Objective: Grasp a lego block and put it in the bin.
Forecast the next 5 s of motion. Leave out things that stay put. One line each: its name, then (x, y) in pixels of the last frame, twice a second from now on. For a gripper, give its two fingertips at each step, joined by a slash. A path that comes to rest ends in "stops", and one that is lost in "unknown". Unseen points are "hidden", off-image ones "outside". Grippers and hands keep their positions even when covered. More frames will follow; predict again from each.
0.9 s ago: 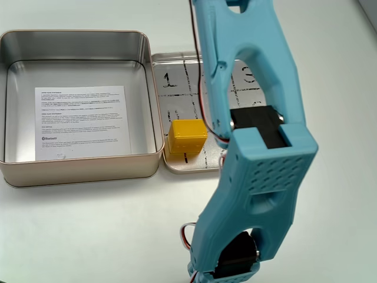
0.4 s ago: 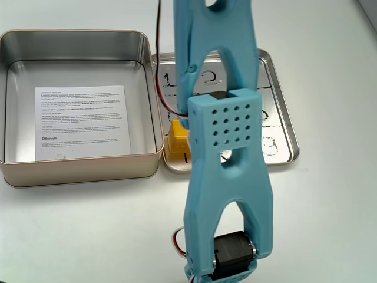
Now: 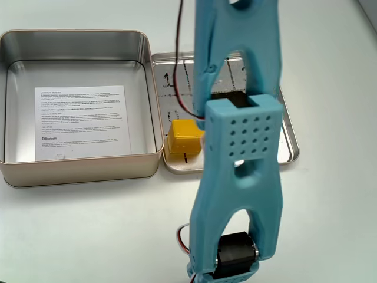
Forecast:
yellow block: (187, 137) (187, 137) (187, 137) (187, 137) (187, 137) (187, 137) (187, 137) (187, 137) (186, 133) (186, 137) (191, 105)
blue robot gripper: outside outside (195, 92)/(195, 82) (194, 114)/(194, 92) (193, 136)/(193, 101) (191, 150)/(190, 109) (189, 158)/(189, 116) (191, 167)/(190, 121) (190, 150)/(188, 122) (190, 153)/(188, 126) (195, 123)/(194, 94)

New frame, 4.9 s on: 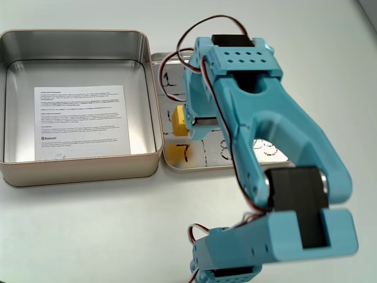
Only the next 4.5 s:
yellow block: (191, 120) (191, 45) (64, 30) (59, 93) (68, 100) (78, 84) stops
blue robot gripper: (195, 139)/(194, 110) (197, 62)/(194, 34) (75, 48)/(62, 22) (71, 108)/(57, 84) (81, 115)/(65, 91) (111, 102)/(76, 66) outside outside outside outside

